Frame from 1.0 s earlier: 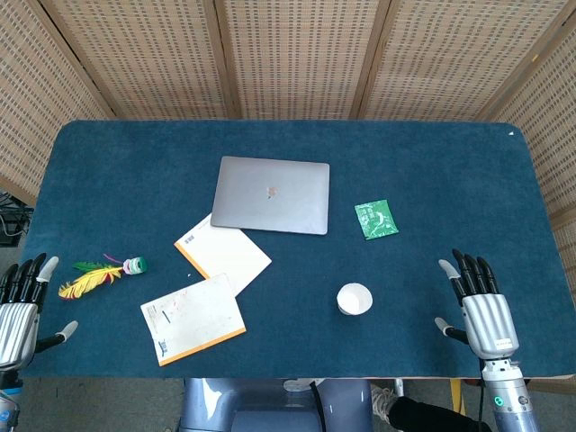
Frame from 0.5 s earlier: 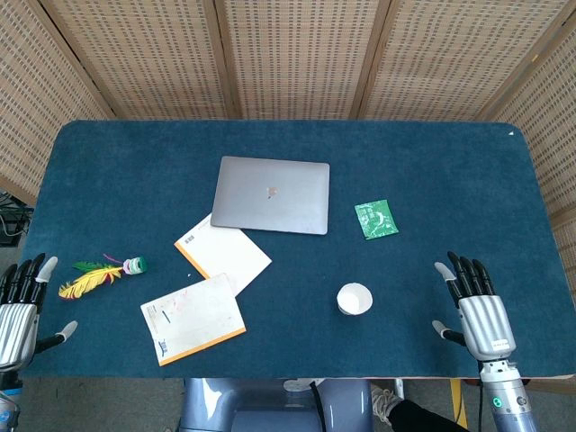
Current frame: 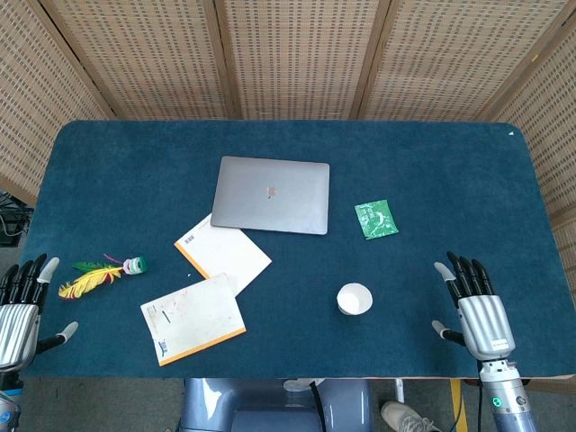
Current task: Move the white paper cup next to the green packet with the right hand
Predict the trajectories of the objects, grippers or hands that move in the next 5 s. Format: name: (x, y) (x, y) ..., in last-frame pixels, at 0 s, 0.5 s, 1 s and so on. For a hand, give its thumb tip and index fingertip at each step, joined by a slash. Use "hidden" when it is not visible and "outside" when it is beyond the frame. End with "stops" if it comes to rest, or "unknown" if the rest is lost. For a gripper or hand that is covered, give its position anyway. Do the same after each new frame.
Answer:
white paper cup: (355, 299) (355, 299) (355, 299) (355, 299) (354, 300) (352, 299) (344, 284) (334, 275) (336, 274) (353, 265) (349, 252)
right robot hand: (433, 322)/(436, 264) (412, 320)/(409, 265) (372, 326)/(362, 273) (358, 325)/(345, 277) (356, 320)/(345, 280) (354, 314)/(348, 282) (345, 298)/(343, 267) (333, 287)/(337, 258) (335, 284)/(339, 257) (355, 281)/(357, 244) (347, 284)/(346, 242)

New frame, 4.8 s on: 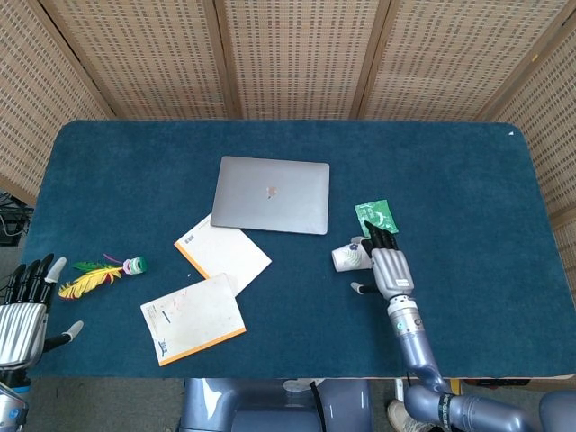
white paper cup: (352, 257) (346, 245) (348, 253) (350, 256) (344, 256) (341, 257) (341, 259) (351, 262) (362, 263) (376, 260) (378, 260)
left robot hand: (82, 322)/(65, 259) (82, 323)/(65, 259) (84, 323)/(68, 259) (85, 323)/(69, 259) (86, 324)/(72, 260) (88, 325)/(74, 260) (88, 325)/(75, 261) (89, 326)/(76, 262) (90, 326)/(77, 262) (90, 326)/(77, 262) (87, 324)/(71, 260)
right robot hand: (352, 284)/(353, 241) (340, 283)/(336, 244) (337, 275)/(331, 241) (340, 272)/(335, 242) (334, 270)/(331, 243) (329, 269)/(330, 244) (329, 271)/(335, 246) (340, 274)/(347, 248) (351, 274)/(364, 246) (370, 273)/(380, 239) (384, 273)/(396, 224)

